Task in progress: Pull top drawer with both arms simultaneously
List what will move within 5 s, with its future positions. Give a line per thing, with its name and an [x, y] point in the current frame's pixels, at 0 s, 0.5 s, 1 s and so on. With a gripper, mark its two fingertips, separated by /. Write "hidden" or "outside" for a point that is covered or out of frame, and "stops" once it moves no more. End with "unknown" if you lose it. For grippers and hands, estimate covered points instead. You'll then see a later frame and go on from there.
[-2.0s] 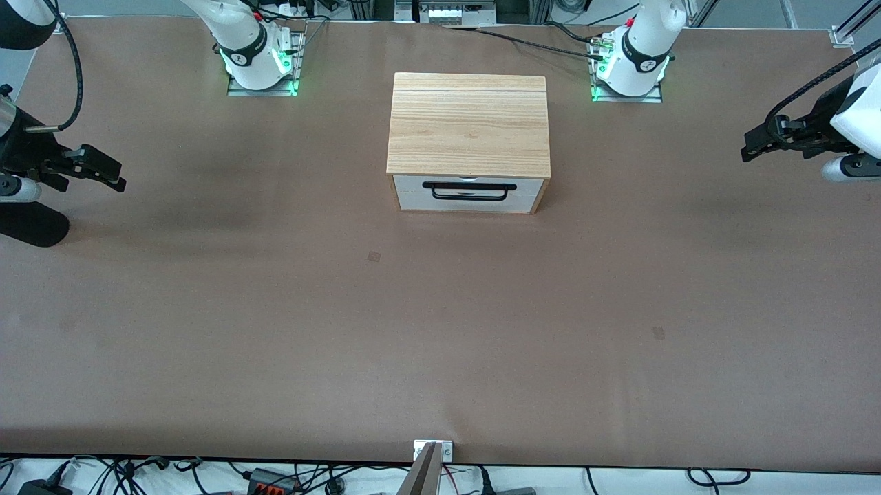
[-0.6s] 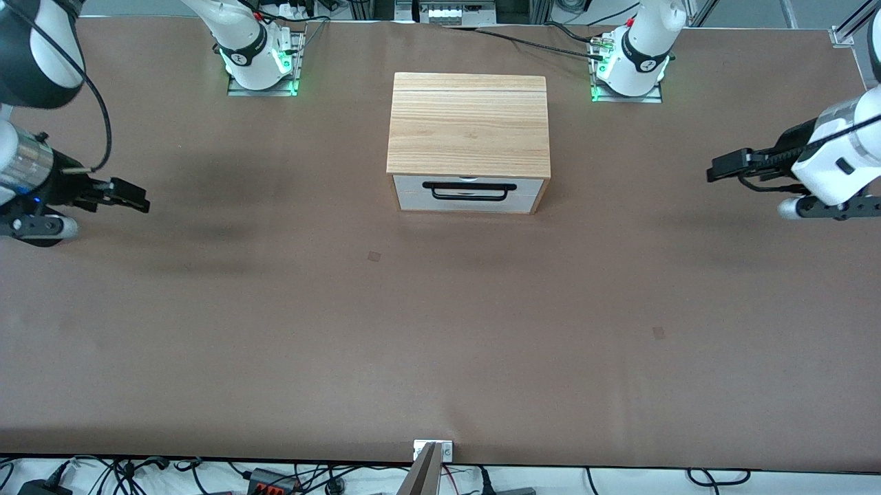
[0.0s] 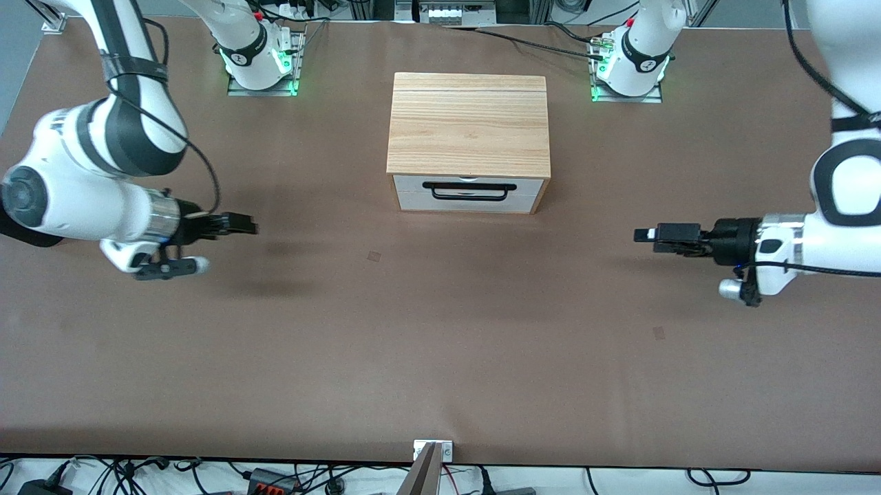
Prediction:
robot's left gripper: [634, 235]/[651, 246] [574, 231]/[577, 251] [531, 212]/[524, 236] [510, 195]/[496, 207] [504, 205]/[495, 213] [496, 201]/[490, 211] [501, 194]/[497, 205] [495, 195]/[493, 199] [493, 193]/[492, 196] [493, 194]/[492, 197] [495, 208]/[494, 211]
robot's right gripper: [217, 235]/[253, 230] [326, 235]/[352, 226] [382, 241]/[395, 225] [425, 225]/[429, 206] [447, 203]/[447, 185] [447, 197]/[446, 181] [449, 195]/[449, 181] [452, 192]/[452, 187] [452, 191]/[452, 188] [452, 192]/[452, 189] [455, 207]/[455, 203]

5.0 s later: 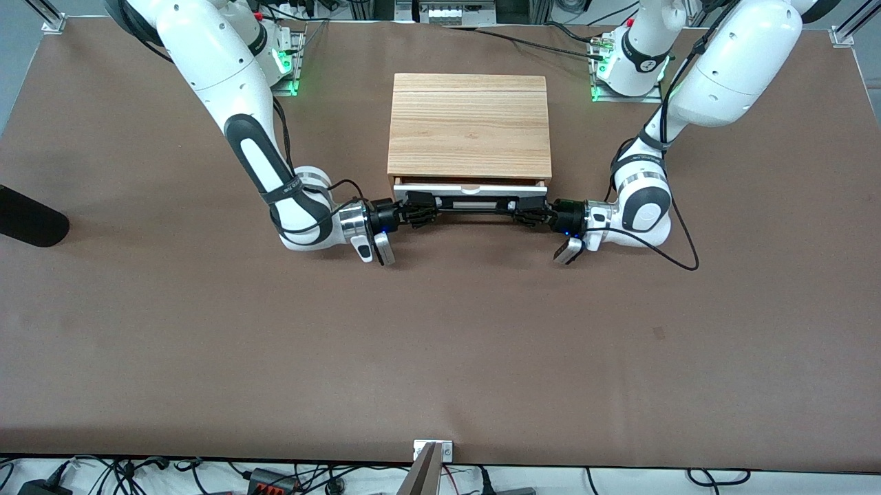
white-fronted wooden top drawer with black handle: [471, 150] [472, 168] [474, 181] [474, 186] stops
robot's left gripper: [495, 206]/[494, 209] [498, 226]/[497, 229] [503, 238]/[502, 241] [509, 249]/[508, 254] [521, 253]/[516, 270] [559, 267]/[561, 292] [636, 271]/[652, 298] [716, 237]/[748, 266] [790, 209]/[840, 223] [797, 175]/[853, 183] [754, 159]/[810, 165]
robot's right gripper: [454, 205]/[454, 202] [457, 225]/[457, 222] [462, 238]/[462, 235] [461, 244]/[460, 241] [456, 253]/[455, 237] [451, 259]/[451, 242] [417, 279]/[419, 266] [333, 257]/[348, 243] [229, 226]/[262, 216] [106, 207]/[155, 211] [49, 207]/[99, 213]

